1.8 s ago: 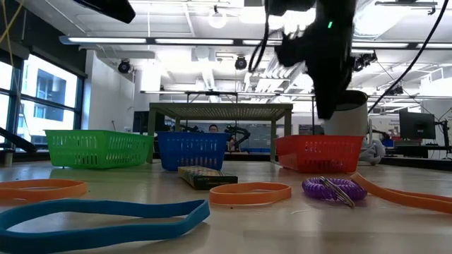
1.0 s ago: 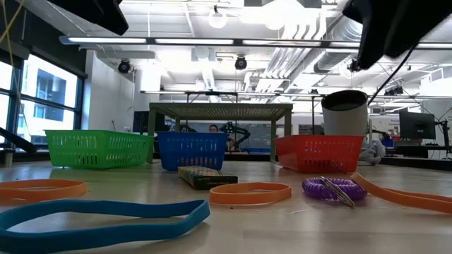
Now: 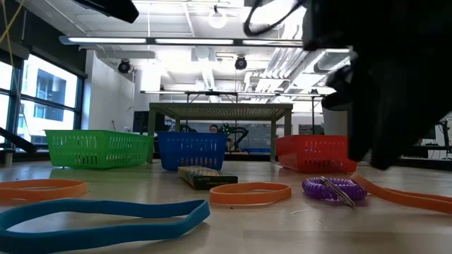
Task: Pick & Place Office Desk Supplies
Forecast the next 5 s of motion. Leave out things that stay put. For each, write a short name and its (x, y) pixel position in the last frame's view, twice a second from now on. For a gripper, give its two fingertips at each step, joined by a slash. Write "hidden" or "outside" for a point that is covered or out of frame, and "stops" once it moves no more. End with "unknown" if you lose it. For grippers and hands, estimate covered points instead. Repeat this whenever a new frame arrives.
orange rubber band: (410, 197) (405, 195) (409, 197) (401, 195) (370, 188) (291, 103) (259, 44) (244, 34) (247, 26) (252, 32) (256, 46)
purple coil keychain: (334, 190) (334, 190) (334, 190) (324, 189) (318, 188) (315, 188) stops
robot's left gripper: (135, 17)/(113, 4) (135, 20)/(115, 7) (135, 20)/(115, 7) (134, 24)/(113, 12) (133, 25)/(112, 14) (136, 32)/(117, 23) (192, 73)/(183, 70) (238, 37)/(238, 23) (248, 16)/outside (237, 6)/outside (242, 28)/outside
robot's right gripper: (374, 168)/(354, 161) (372, 191)/(351, 182) (377, 192)/(353, 184) (348, 183)/(340, 179) (330, 177)/(330, 177) (276, 102)/(276, 102) (244, 20)/(244, 20) (243, 21)/(243, 21) (241, 26)/(241, 26) (243, 26)/(243, 26) (249, 22)/(249, 22)

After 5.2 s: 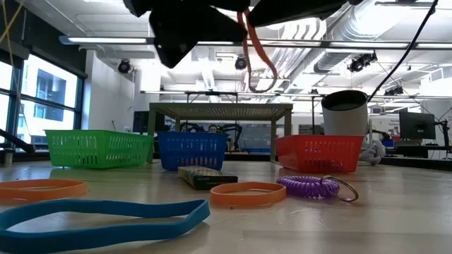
orange rubber band: (257, 52) (268, 48) (265, 25) (269, 41) (269, 46) (253, 45) (248, 43) (241, 56) (220, 73) (195, 106) hidden
robot's left gripper: (243, 36)/(245, 10) (230, 64)/(233, 45) (249, 41)/(249, 20) (260, 10)/outside (260, 42)/(261, 16) (272, 39)/(274, 13) (274, 33)/(275, 16) (267, 33)/(267, 33) (241, 42)/(241, 42) (207, 95)/(207, 95) (208, 121)/(208, 121)
robot's right gripper: (249, 23)/(249, 23) (254, 30)/(254, 30) (253, 31)/(253, 31) (253, 32)/(253, 32) (251, 28)/(251, 28) (249, 25)/(249, 25) (249, 25)/(249, 25) (249, 30)/(249, 32) (257, 17)/(256, 28) (246, 14)/(247, 27) (257, 21)/(254, 36)

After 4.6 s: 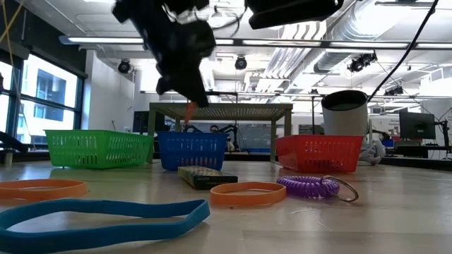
robot's left gripper: (205, 105)/(205, 105) (204, 125)/(204, 125) (193, 131)/(198, 128) (174, 102)/(172, 96) outside outside outside outside outside outside outside
robot's right gripper: (247, 13)/(249, 27) (262, 27)/(257, 41) (252, 26)/(252, 44) (258, 33)/(256, 49) (275, 32)/(268, 60) (265, 18)/(261, 51) (258, 19)/(254, 50) (251, 28)/(247, 56) (251, 29)/(247, 58) (254, 22)/(250, 56) (254, 23)/(251, 56)

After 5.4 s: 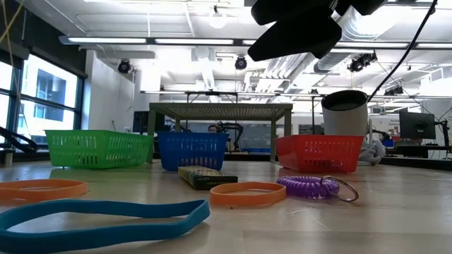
orange coil keychain: hidden hidden hidden hidden hidden hidden hidden hidden (191, 5) (229, 13) (231, 14)
robot's left gripper: outside outside outside outside outside outside outside (67, 65)/(66, 65) (182, 3)/(182, 3) (214, 9)/(214, 9) (210, 6)/(210, 6)
robot's right gripper: (254, 23)/(251, 56) (254, 22)/(250, 56) (254, 22)/(250, 56) (254, 22)/(250, 56) (253, 22)/(250, 56) (252, 23)/(249, 56) (248, 21)/(246, 55) (248, 23)/(247, 56) outside/(226, 28) outside/(223, 25) (219, 16)/(220, 17)

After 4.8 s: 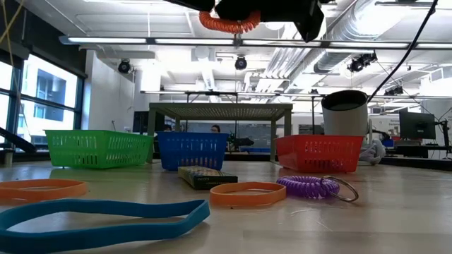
orange coil keychain: (230, 13) (232, 15) (251, 41) (308, 82) (318, 106) (314, 125) hidden hidden hidden hidden hidden
robot's left gripper: (211, 6)/(211, 6) (211, 6)/(209, 4) (216, 0)/outside (211, 9)/(210, 1) (198, 19)/(189, 4) (173, 22)/(155, 2) (169, 25)/(152, 6) (166, 33)/(148, 17) (166, 31)/(150, 13) (174, 32)/(161, 14) (177, 33)/(163, 16)
robot's right gripper: (219, 16)/(220, 19) (220, 17)/(220, 18) (238, 47)/(239, 48) (305, 85)/(305, 85) (313, 109)/(313, 109) (310, 120)/(314, 119) (290, 112)/(300, 110) (331, 37)/(333, 54) outside outside outside

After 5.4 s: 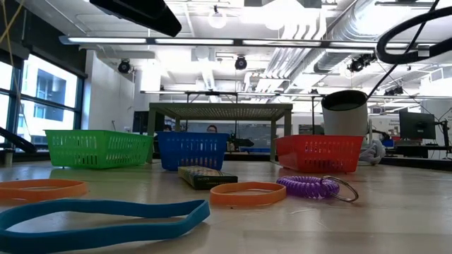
blue coil keychain: hidden hidden hidden (350, 86) (312, 117) (314, 145) hidden hidden hidden hidden hidden
robot's left gripper: (177, 32)/(162, 17) (184, 36)/(172, 22) (191, 31)/(180, 18) (193, 28)/(182, 15) (172, 38)/(154, 24) (168, 35)/(153, 19) (170, 45)/(156, 31) (174, 16)/(153, 5) (39, 25)/outside outside outside
robot's right gripper: outside outside outside (335, 75)/(335, 75) (311, 109)/(311, 109) (307, 139)/(309, 139) (306, 129)/(316, 126) (316, 47)/(325, 59) outside/(353, 19) stops

